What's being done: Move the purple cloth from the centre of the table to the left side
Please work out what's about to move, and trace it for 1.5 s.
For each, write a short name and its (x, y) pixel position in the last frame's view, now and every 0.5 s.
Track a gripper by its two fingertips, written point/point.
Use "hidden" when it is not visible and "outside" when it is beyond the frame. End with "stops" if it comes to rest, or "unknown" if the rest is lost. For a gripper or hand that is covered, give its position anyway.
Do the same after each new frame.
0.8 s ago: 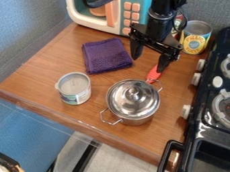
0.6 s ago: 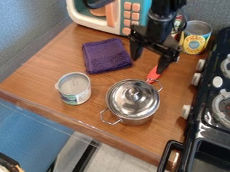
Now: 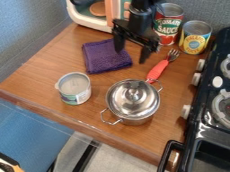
purple cloth: (106, 56) (106, 56) (104, 55) (80, 54)
black robot gripper: (118, 52)/(141, 63) (104, 51)/(127, 59) (100, 52)/(121, 59) (78, 51)/(98, 56)

